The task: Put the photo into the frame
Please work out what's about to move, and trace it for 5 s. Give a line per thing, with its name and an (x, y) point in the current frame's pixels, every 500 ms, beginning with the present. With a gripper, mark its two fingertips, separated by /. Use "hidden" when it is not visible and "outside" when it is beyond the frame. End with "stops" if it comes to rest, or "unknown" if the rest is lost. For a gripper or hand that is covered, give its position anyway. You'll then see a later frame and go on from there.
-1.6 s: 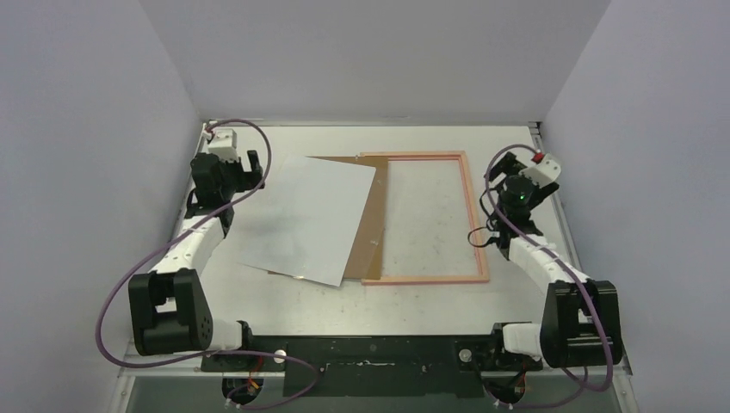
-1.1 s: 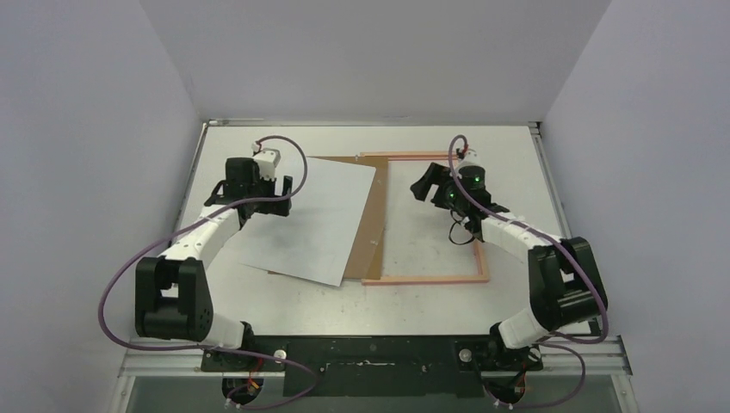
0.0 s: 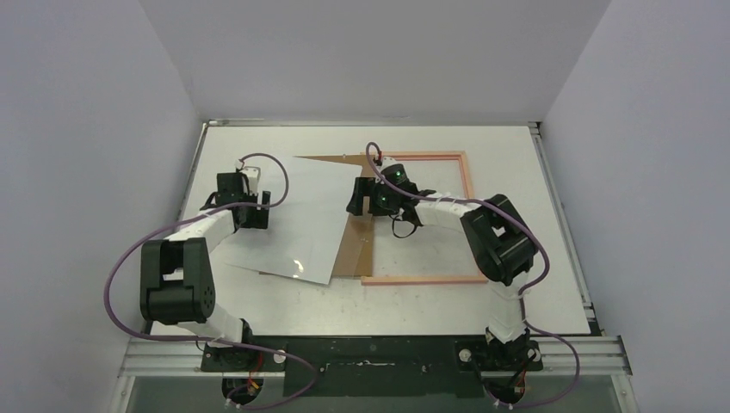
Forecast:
light wooden picture frame: (419, 217) (414, 217) (413, 217) (413, 217) (414, 217) (414, 215) (417, 214) (438, 211) stops
white photo sheet: (298, 218) (286, 218) (284, 218) (284, 218) (284, 218) (283, 216) (277, 211) (261, 208) stops
brown backing board: (324, 216) (313, 216) (310, 216) (310, 215) (309, 214) (307, 211) (300, 207) (283, 203) stops
clear plastic pane: (298, 218) (286, 218) (284, 218) (284, 218) (284, 218) (283, 216) (277, 211) (261, 208) stops
robot's left gripper: (238, 220)/(263, 222) (230, 228)/(254, 230) (226, 231)/(251, 232) (301, 205)/(323, 219) (343, 211)/(361, 231) (340, 206)/(359, 223) (334, 203)/(353, 217) (300, 211)/(321, 224) (278, 185)/(303, 192) (212, 210)/(240, 210) (210, 224)/(237, 225)
robot's right gripper: (347, 209)/(370, 208) (334, 210)/(358, 207) (364, 192)/(389, 190) (448, 181)/(477, 186) (458, 197)/(483, 203) (466, 203)/(483, 209) (468, 206)/(481, 210) (479, 197)/(500, 202) (414, 174)/(441, 177) (359, 193)/(384, 190) (368, 196)/(391, 193)

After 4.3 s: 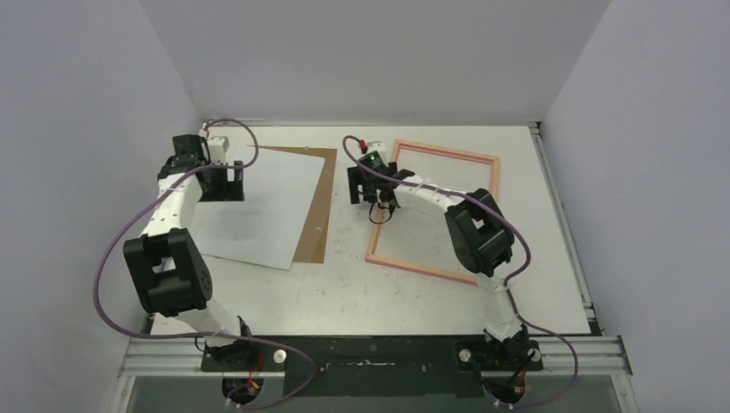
light wooden picture frame: (438, 211) (438, 211) (438, 211) (424, 219) (418, 220) stops
robot's left gripper: (217, 199)/(245, 198) (210, 220)/(238, 221) (211, 228)/(238, 228) (212, 230)/(239, 230) (212, 229)/(239, 230) (211, 228)/(237, 230) (200, 197)/(218, 198) (197, 202)/(216, 203) (206, 205)/(223, 206) stops
robot's right gripper: (356, 196)/(382, 192) (367, 195)/(392, 192) (376, 204)/(385, 203) (366, 224)/(371, 223) (360, 222)/(365, 222) (348, 209)/(374, 212) (315, 170)/(342, 175) (322, 177)/(347, 183) (314, 172)/(337, 180) (312, 169)/(330, 181) (311, 178)/(328, 190)

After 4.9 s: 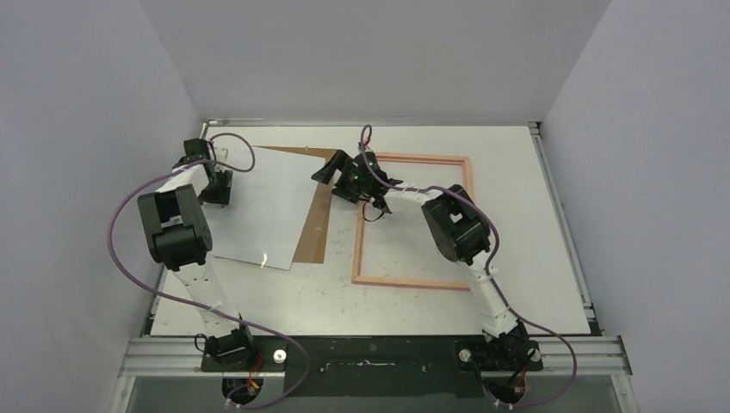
white photo sheet: (261, 208) (261, 208) (261, 208) (264, 207) (270, 207) (276, 207) stops
clear plastic pane: (261, 208) (261, 207) (262, 206) (287, 193) (328, 169) (370, 146) (374, 151) (377, 157) (380, 163) (398, 177) (411, 198)
robot's left gripper: (207, 204)/(224, 206) (207, 204)/(224, 205) (207, 203)/(224, 205) (204, 205)/(233, 208) (225, 171)/(254, 176) (279, 187)/(298, 193) (297, 195)/(315, 204) (308, 200)/(314, 203) (309, 199)/(310, 200) (307, 200)/(321, 204) (320, 216)/(343, 222)
robot's right gripper: (311, 177)/(328, 190) (307, 176)/(323, 187) (298, 184)/(308, 191) (309, 183)/(309, 184) (330, 149)/(330, 149) (389, 138)/(390, 138) (392, 139)/(392, 139) (397, 141)/(397, 141) (397, 154)/(401, 156) (410, 168)/(410, 168) (431, 196)/(432, 196)

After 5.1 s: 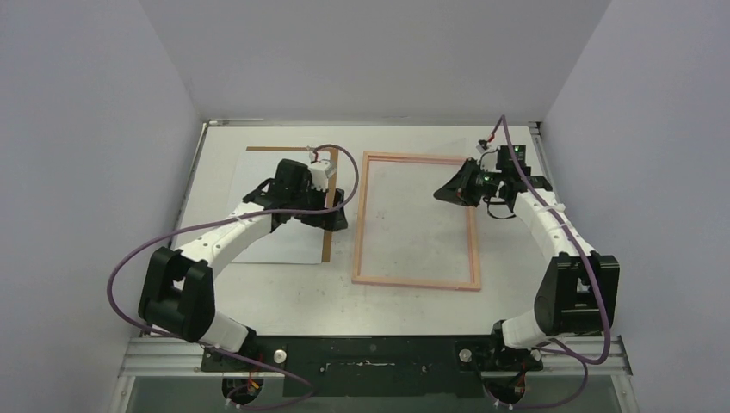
light wooden picture frame: (416, 220) (416, 220) (416, 220) (412, 223) (406, 229) stops
clear plastic pane: (414, 205) (442, 193) (449, 189) (435, 186) (412, 180) (405, 192) (404, 208) (405, 217) stops
robot's left gripper: (323, 218)/(347, 225) (343, 219)/(365, 227) (357, 225)/(365, 229) (347, 231)/(352, 233) (316, 200)/(334, 203) (303, 203)/(320, 205) (309, 211)/(326, 215) (320, 223)/(333, 227) (329, 233)/(340, 237) (333, 230)/(344, 235) (340, 229)/(342, 230)
robot's right gripper: (436, 194)/(436, 195) (470, 173)/(470, 173) (472, 180)/(472, 180) (451, 180)/(452, 180) (438, 166)/(438, 166) (417, 184)/(417, 185) (421, 203)/(421, 203) (428, 204)/(428, 205) (433, 202)/(433, 203) (433, 209)/(433, 209) (432, 209)/(432, 210)

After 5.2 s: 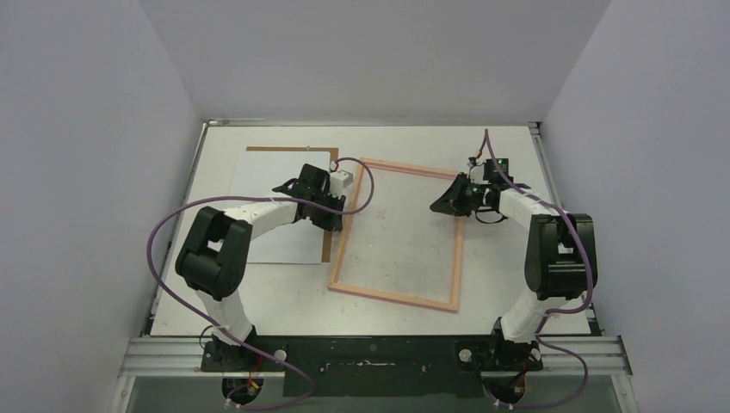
clear plastic pane: (406, 221) (404, 220) (403, 219) (403, 223) (404, 231) (405, 233) (404, 228) (403, 223) (404, 232) (403, 240) (403, 241)
robot's left gripper: (340, 228)/(342, 229) (341, 228)/(342, 228) (342, 227)/(343, 228) (342, 227)/(343, 228) (342, 228)/(343, 228) (343, 228)/(343, 228) (343, 228)/(343, 228) (343, 228)/(343, 228) (342, 228)/(343, 228) (338, 227)/(346, 230) (345, 190)/(359, 195)
robot's right gripper: (430, 208)/(430, 208) (427, 205)/(427, 205) (426, 205)/(426, 205) (427, 210)/(428, 210) (430, 219)/(430, 219) (431, 221)/(431, 221) (428, 209)/(428, 209) (427, 206)/(427, 206) (429, 218)/(429, 219) (431, 227)/(431, 227) (431, 229)/(431, 229)

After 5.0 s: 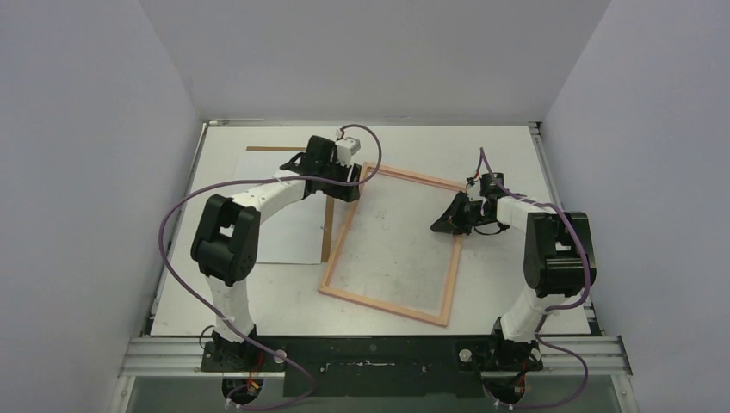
clear plastic pane: (403, 241) (402, 241) (401, 239) (400, 233) (399, 221) (397, 208) (395, 191) (395, 199) (397, 206) (402, 217) (407, 227)
robot's left gripper: (345, 191)/(359, 196) (356, 175)/(371, 180) (358, 179)/(370, 182) (357, 180)/(364, 181) (350, 180)/(364, 182) (329, 189)/(343, 188) (329, 208)/(342, 208) (315, 197)/(327, 195) (314, 198)/(327, 197) (329, 207)/(342, 208) (336, 213)/(347, 214)
robot's right gripper: (431, 229)/(431, 229) (429, 228)/(430, 228) (429, 226)/(429, 227) (427, 219)/(427, 219) (425, 200)/(425, 201) (422, 192)/(423, 192) (417, 170)/(417, 170) (419, 174)/(419, 174) (416, 204)/(416, 204) (430, 206)/(431, 207) (433, 213)/(433, 213)

